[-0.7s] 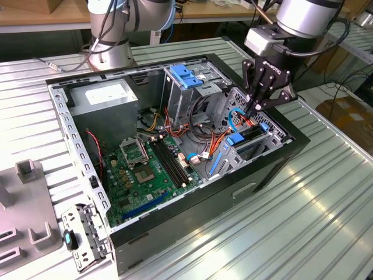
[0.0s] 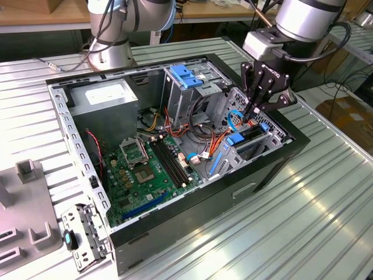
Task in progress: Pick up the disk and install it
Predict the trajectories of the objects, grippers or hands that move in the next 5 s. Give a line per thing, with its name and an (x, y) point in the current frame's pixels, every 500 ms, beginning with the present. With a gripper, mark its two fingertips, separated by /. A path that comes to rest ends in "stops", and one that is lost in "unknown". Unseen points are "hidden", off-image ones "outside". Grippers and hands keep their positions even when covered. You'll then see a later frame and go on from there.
gripper: (250, 114)/(251, 116) (250, 116)/(252, 118) (252, 118)/(254, 120) (252, 118)/(253, 120) (252, 120)/(254, 122) stops

